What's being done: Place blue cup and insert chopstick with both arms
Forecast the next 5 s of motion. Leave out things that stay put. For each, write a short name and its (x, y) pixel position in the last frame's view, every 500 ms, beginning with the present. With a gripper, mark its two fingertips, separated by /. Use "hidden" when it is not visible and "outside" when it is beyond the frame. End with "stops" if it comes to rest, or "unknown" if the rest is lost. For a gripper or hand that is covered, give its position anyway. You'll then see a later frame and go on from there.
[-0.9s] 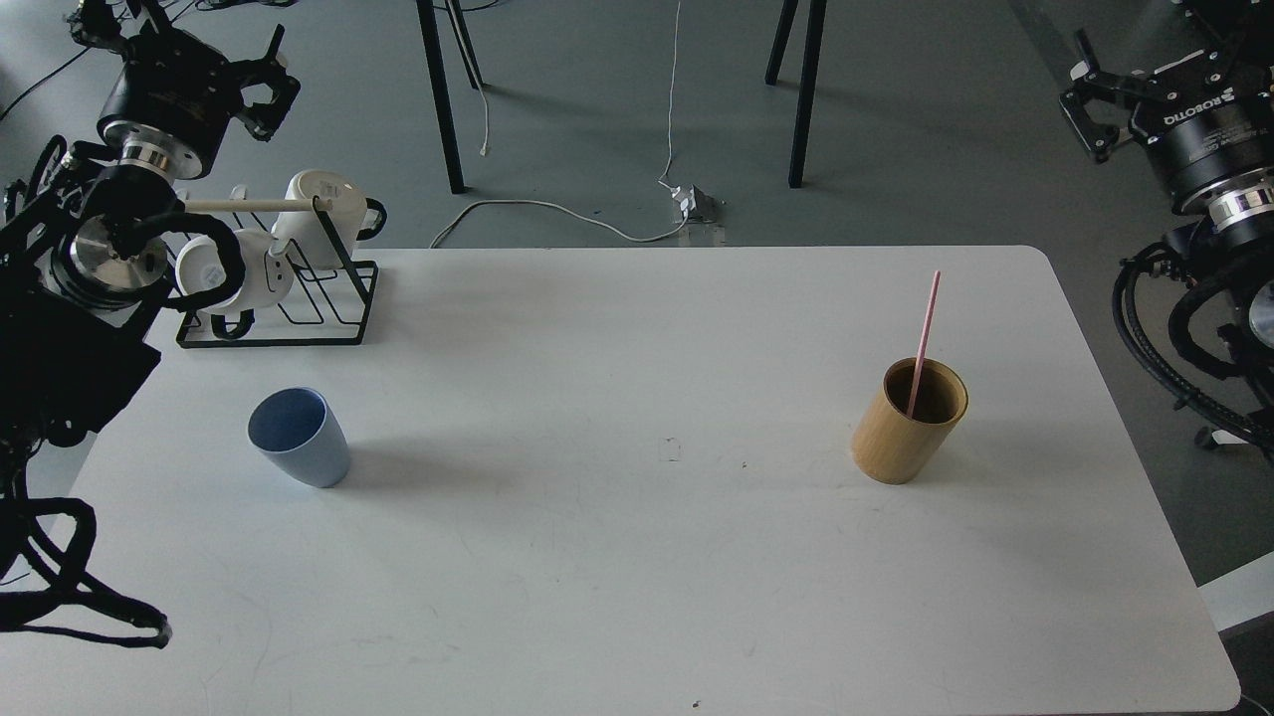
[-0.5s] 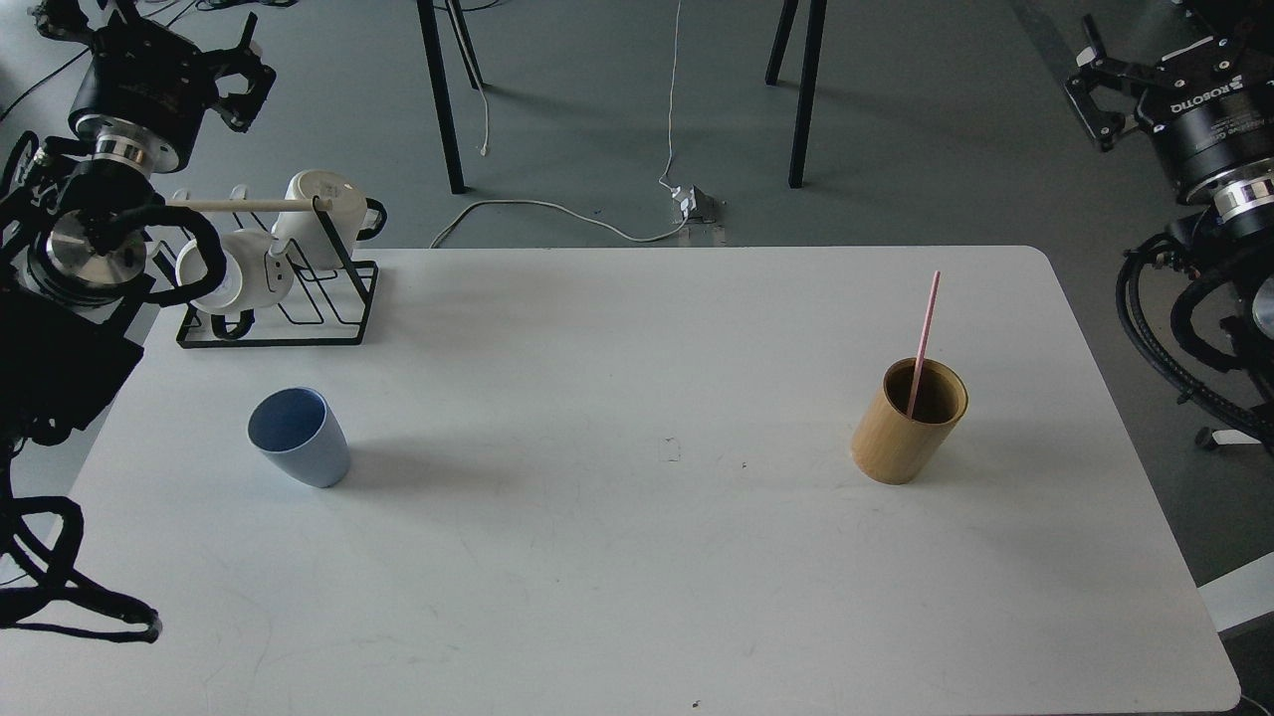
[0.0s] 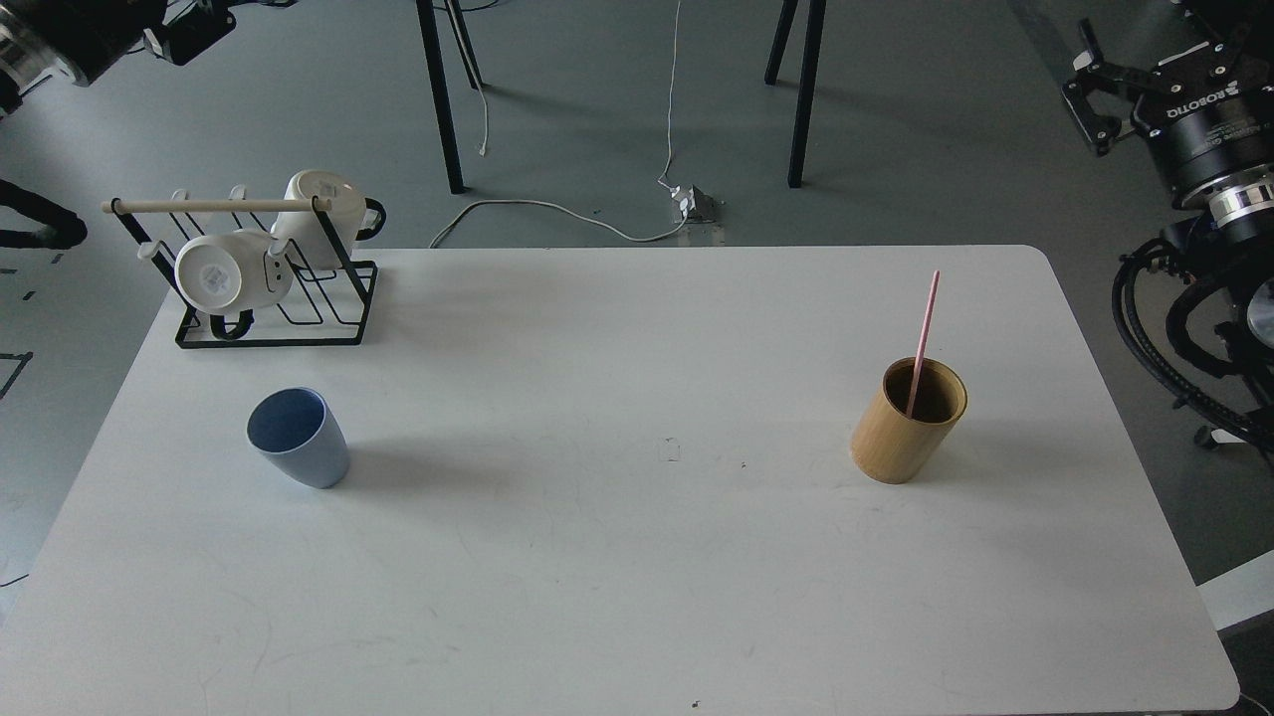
blue cup: (301, 438) (301, 438) (301, 438) (301, 438) (306, 435) (404, 365) (621, 404) (697, 453) (691, 464) stops
robot's left gripper: outside (242, 57)/(200, 97) (253, 331)/(195, 305) (292, 394)/(258, 373) (272, 407)/(267, 404) (325, 338)/(325, 338) (644, 307)/(644, 307) (703, 426)/(703, 424) (685, 436)/(668, 400) (714, 251)/(653, 233) outside
robot's right gripper: outside/(1093, 16) outside/(1095, 24) outside/(1090, 24) outside/(1116, 20) outside/(1118, 23) outside/(1134, 14) outside outside outside outside outside/(1089, 69)

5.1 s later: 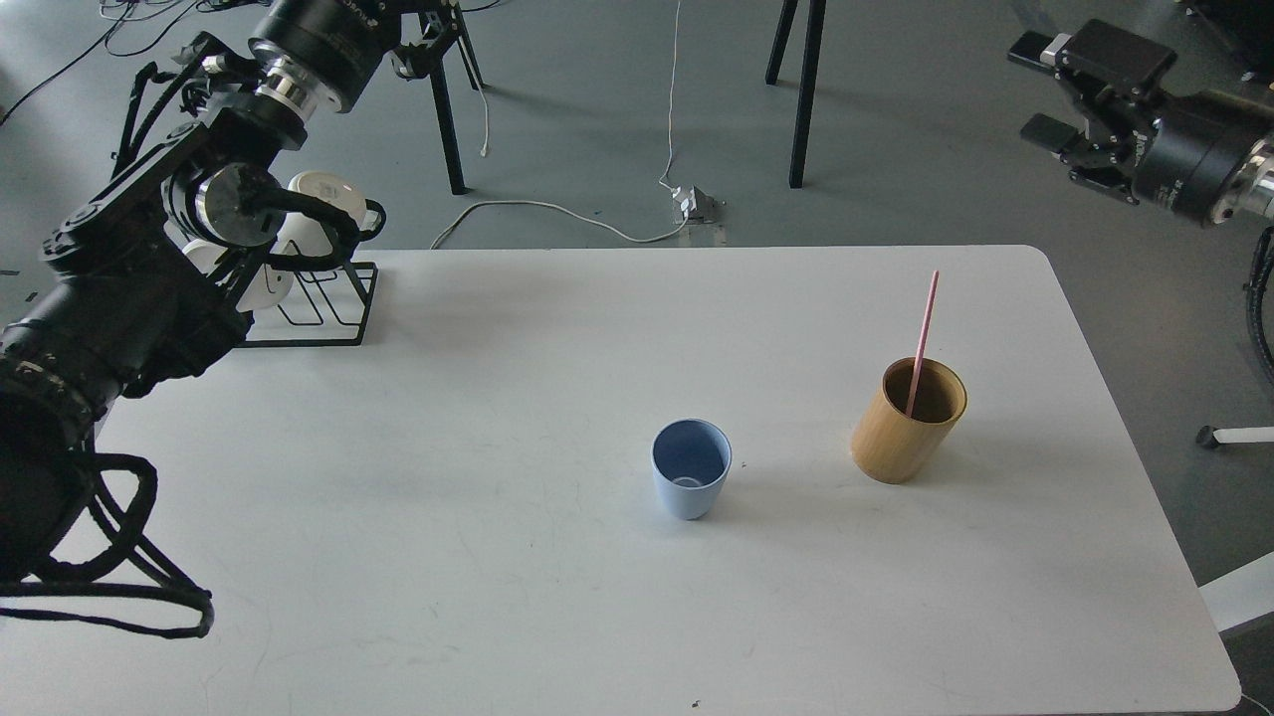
pink chopstick: (918, 370) (918, 370) (918, 370) (912, 370) (933, 344) (889, 142) (728, 236) (684, 363) (685, 409) stops
robot's left gripper: outside outside/(354, 4) outside/(365, 10) outside/(354, 18) outside/(353, 19) outside/(349, 15) outside/(337, 10) outside/(330, 18) outside/(331, 19) outside/(324, 13) outside/(343, 28)
robot's right gripper: (1034, 29)/(1038, 109) (897, 240)/(951, 243) (912, 296)/(959, 291) (892, 316)/(900, 314) (926, 288)/(926, 288) (903, 80)/(904, 80) (675, 232)/(675, 232) (667, 306)/(669, 305) (677, 338)/(694, 333) (712, 155)/(773, 168) outside/(941, 59)

